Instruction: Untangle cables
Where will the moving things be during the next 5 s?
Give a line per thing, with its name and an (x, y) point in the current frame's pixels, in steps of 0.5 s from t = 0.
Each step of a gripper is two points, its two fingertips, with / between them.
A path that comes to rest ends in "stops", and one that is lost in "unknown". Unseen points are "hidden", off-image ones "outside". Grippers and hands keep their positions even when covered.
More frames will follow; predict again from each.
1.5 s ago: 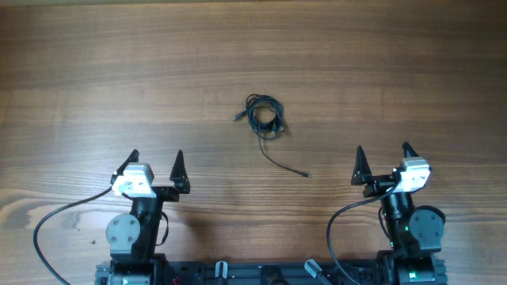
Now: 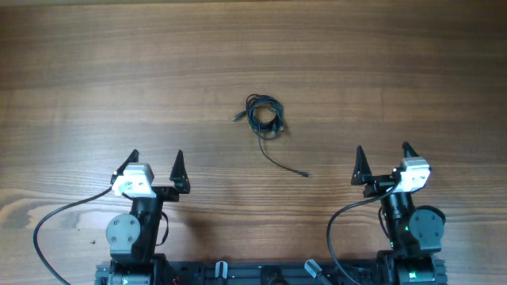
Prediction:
tangled black cables: (266, 120) (266, 120) (266, 120) (266, 120) (266, 120) (266, 120) (266, 121) (266, 121) (272, 120) (285, 120) (297, 124)
robot's left gripper: (138, 151)/(179, 152) (138, 151)/(179, 152) (143, 149)/(181, 144) (148, 137)/(186, 127) (164, 111)/(184, 107) (196, 68)/(232, 65) (244, 104)/(266, 105) (249, 110)/(261, 110) (256, 116)/(257, 116) (276, 105)/(277, 105) (285, 113)/(285, 113)
robot's right gripper: (359, 147)/(402, 143) (358, 147)/(401, 143) (356, 145)/(396, 143) (352, 139)/(392, 141) (346, 136)/(384, 137) (345, 135)/(384, 136) (344, 136)/(382, 137) (343, 137)/(381, 138) (343, 136)/(381, 139) (337, 137)/(372, 138) (320, 125)/(345, 124)

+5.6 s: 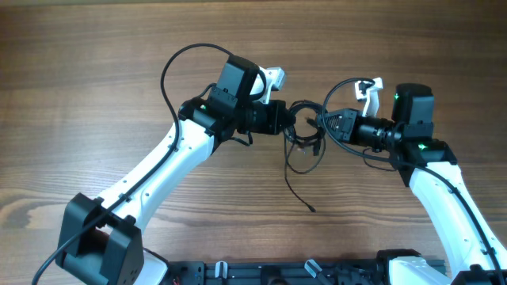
tangled black cables: (304, 131) (288, 136) (296, 142) (302, 152) (291, 139) (295, 144) (283, 135) (288, 136) (305, 148) (274, 142) (283, 139)
robot's left gripper: (293, 120)/(293, 120) (276, 121)/(276, 121) (290, 129)/(290, 129) (301, 132)/(301, 132) (288, 113)/(289, 113) (297, 122)/(297, 122) (287, 113)/(287, 113) (297, 127)/(297, 127) (300, 131)/(301, 131) (265, 122)/(265, 122) (278, 120)/(278, 120)
robot's right gripper: (318, 119)/(319, 119) (332, 133)/(339, 137) (323, 125)/(331, 127) (315, 123)/(317, 124) (317, 134)/(317, 134) (316, 130)/(324, 133) (306, 129)/(310, 129) (308, 115)/(310, 115) (329, 131)/(329, 132) (354, 148)/(355, 149) (321, 121)/(333, 128)

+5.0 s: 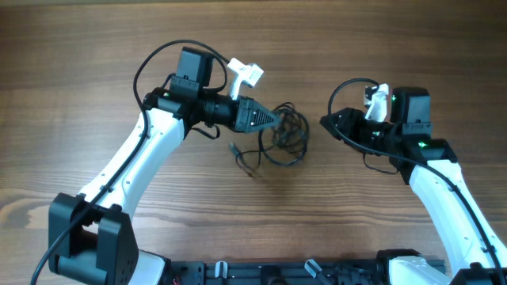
tangled black cables: (283, 139) (281, 145) (281, 150) (284, 151) (285, 152) (285, 152) (285, 152) (290, 150) (294, 143) (287, 142) (282, 144)
robot's left gripper: (278, 120)/(278, 120) (282, 121)/(282, 121) (242, 124)/(258, 127) (229, 124)/(259, 126) (255, 146)/(278, 149) (273, 155)/(289, 157) (269, 154)/(286, 158) (276, 143)/(276, 143) (292, 125)/(292, 125) (282, 112)/(282, 112) (251, 103)/(251, 103)
robot's right gripper: (321, 121)/(333, 128) (301, 130)/(312, 131) (313, 146)/(314, 146) (312, 144)/(325, 150) (307, 142)/(320, 147) (308, 142)/(320, 147) (308, 142)/(320, 147) (315, 144)/(327, 148) (313, 140)/(327, 145) (306, 141)/(317, 145) (310, 157)/(310, 158)

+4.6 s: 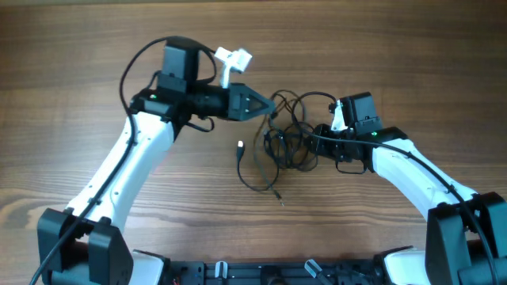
tangled black cables: (285, 142) (281, 145) (279, 144) (286, 129) (283, 116) (285, 126) (283, 128) (278, 128) (266, 125) (262, 126) (260, 126)
robot's left gripper: (274, 107)/(274, 107) (246, 105)/(246, 105) (178, 108)/(178, 108) (127, 108)/(127, 108) (170, 115)/(190, 93) (253, 108)/(275, 105) (278, 104)/(301, 111) (285, 110)/(285, 110) (233, 105)/(233, 105) (219, 114)/(219, 114) (218, 114)/(218, 114)
robot's right gripper: (306, 142)/(317, 146) (311, 158)/(311, 158) (350, 162)/(350, 163) (387, 129)/(388, 129) (342, 96)/(342, 96) (334, 102)/(334, 102) (326, 107)/(326, 107) (327, 110)/(327, 111) (330, 132)/(340, 140) (297, 132)/(311, 135) (279, 136)/(293, 137)

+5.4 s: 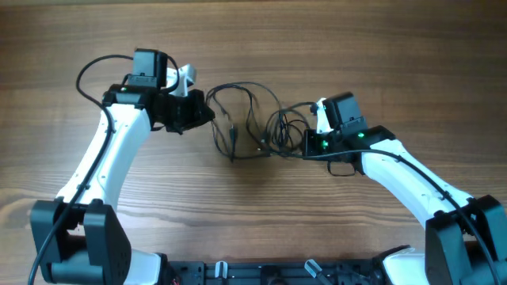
tangled black cables: (259, 127) (251, 127) (249, 127) (249, 127) (248, 127) (249, 125) (255, 120) (257, 121) (253, 122) (251, 128) (246, 131)
robot's left gripper: (213, 115)/(213, 115) (180, 117)/(180, 117) (188, 118)/(188, 118) (191, 118)/(191, 118) (191, 119)/(191, 119) (191, 119)/(191, 119) (114, 112)/(114, 112) (161, 105)/(162, 105) (193, 111)/(217, 98) (225, 130)/(249, 123) (250, 152)/(274, 152)
robot's right gripper: (302, 147)/(303, 147) (288, 129)/(304, 132) (281, 132)/(296, 133) (284, 134)/(291, 136) (283, 132)/(291, 133) (290, 137)/(290, 137) (361, 127)/(361, 127) (336, 129)/(336, 129) (296, 143)/(296, 143) (289, 149)/(293, 149) (290, 143)/(290, 143)

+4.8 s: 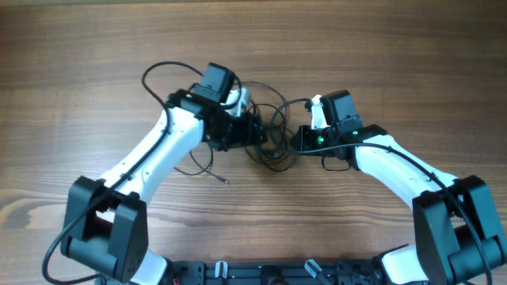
tangled black cables: (250, 131) (242, 130) (239, 121) (242, 109) (249, 109) (256, 109) (260, 109) stops
robot's left gripper: (244, 143)/(268, 140) (251, 152)/(273, 152) (256, 138)/(279, 139) (251, 145)/(273, 145) (247, 128)/(270, 124) (277, 111)/(290, 99) (275, 130)/(285, 120) (285, 127)/(302, 126) (277, 126)/(279, 126) (251, 124)/(273, 120) (283, 123)/(302, 130)
robot's right gripper: (291, 142)/(295, 142) (279, 144)/(279, 144) (287, 108)/(287, 108) (299, 54)/(299, 54) (310, 48)/(311, 48) (308, 51)/(308, 51) (308, 51)/(308, 51) (308, 51)/(308, 51) (308, 53)/(308, 53) (310, 57)/(311, 57) (311, 57)/(311, 57)

